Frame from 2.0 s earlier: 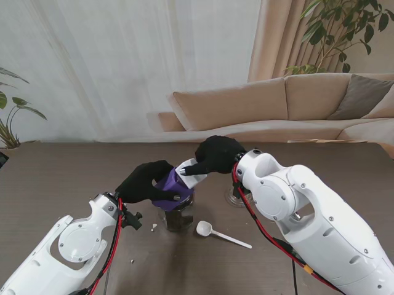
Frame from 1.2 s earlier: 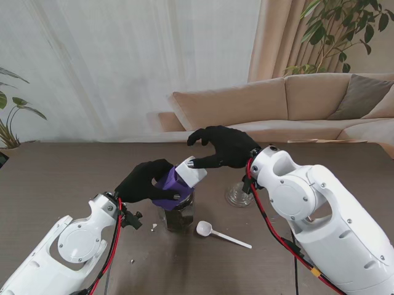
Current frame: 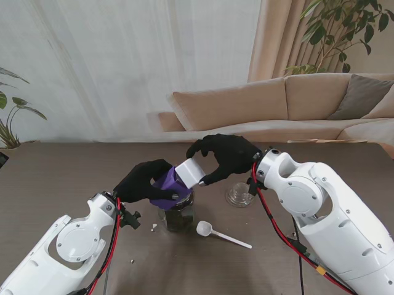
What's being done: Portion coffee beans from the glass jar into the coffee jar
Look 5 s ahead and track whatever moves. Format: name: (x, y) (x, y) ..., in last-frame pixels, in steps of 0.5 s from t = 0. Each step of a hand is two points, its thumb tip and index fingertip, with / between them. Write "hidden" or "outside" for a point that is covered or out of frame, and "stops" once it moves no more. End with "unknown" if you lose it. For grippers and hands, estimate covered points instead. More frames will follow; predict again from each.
right robot hand: (200, 184)/(188, 157) (200, 187)/(187, 159) (194, 184)/(194, 161) (194, 176)/(196, 155) (195, 166)/(195, 147) (198, 169)/(193, 148) (203, 182)/(189, 155) (199, 183)/(192, 160) (197, 183)/(194, 161) (195, 183)/(196, 161) (191, 183)/(190, 160)

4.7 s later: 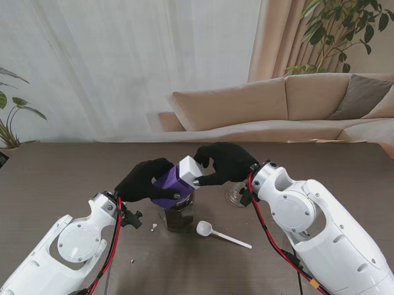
purple coffee jar: (173, 187) (173, 186) (174, 185) (174, 185) (174, 186) (176, 185) (176, 181) (197, 176) (219, 172) (262, 180) (285, 191)
white square cap: (192, 171) (192, 170) (193, 168) (192, 168) (191, 170) (191, 168) (192, 164) (210, 159) (229, 155) (266, 164) (288, 175)
left robot hand: (179, 196)/(174, 165) (180, 195)/(174, 164) (180, 194)/(175, 163) (181, 193)/(174, 162) (182, 195)/(175, 162) (183, 193)/(176, 160) (180, 186)/(178, 149) (174, 181)/(173, 148) (168, 176)/(167, 148) (163, 182)/(162, 158) (164, 184)/(163, 162)
right robot hand: (194, 183)/(196, 162) (188, 184)/(186, 159) (181, 185)/(175, 156) (177, 189)/(173, 159) (179, 190)/(175, 162) (180, 188)/(175, 162) (179, 184)/(174, 159) (199, 178)/(193, 156) (219, 173)/(214, 154) (258, 180)/(254, 162) (281, 190)/(277, 174)

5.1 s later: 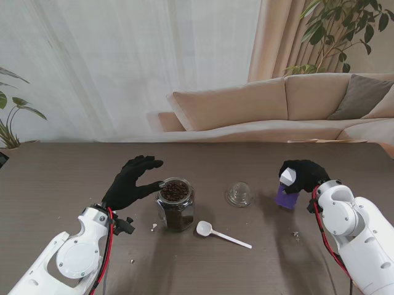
purple coffee jar: (288, 193) (292, 194) (296, 194) (298, 195) (299, 196) (299, 196) (299, 196) (299, 196) (299, 196) hidden hidden
white square cap: (291, 177) (295, 178) (299, 178) (303, 179) (304, 180) (304, 180) (305, 181) (305, 181) (305, 181) hidden (305, 181)
right robot hand: (284, 191)/(280, 175) (287, 192)/(284, 176) (290, 192)/(288, 176) (293, 192)/(291, 177) (292, 191)/(291, 174) (291, 186)/(291, 168) (289, 181)/(290, 161) (275, 175)/(277, 154) (249, 171)/(250, 151) (234, 180)/(234, 160) (235, 195)/(231, 177)

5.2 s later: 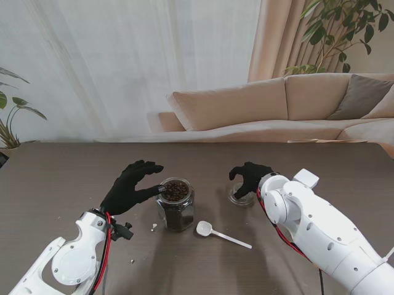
clear glass lid: (239, 194) (239, 194) (240, 194) (240, 194) (239, 192) (238, 191) (236, 189) (237, 191) (235, 192) (231, 186) (223, 174)
right robot hand: (235, 197)/(231, 179) (235, 199)/(232, 181) (238, 200)/(233, 184) (238, 200)/(232, 183) (236, 199)/(231, 182) (234, 197)/(231, 180) (232, 195)/(231, 178) (230, 197)/(232, 180) (228, 197)/(232, 180) (223, 192)/(227, 174) (215, 181)/(219, 162)

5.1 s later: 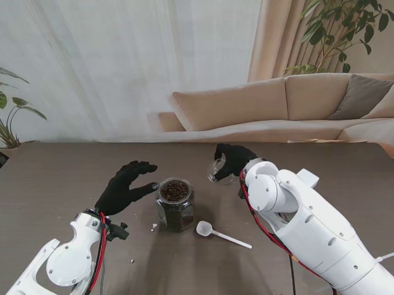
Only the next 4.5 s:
clear glass lid: (221, 171) (196, 173) (176, 182) (175, 187) stops
right robot hand: (214, 179)/(217, 159) (190, 181)/(191, 160) (172, 189)/(171, 168) (168, 192)/(168, 171) (168, 196)/(166, 175) (169, 197)/(163, 177) (170, 195)/(163, 172) (165, 170)/(171, 148) (196, 177)/(198, 159) (222, 184)/(222, 169)

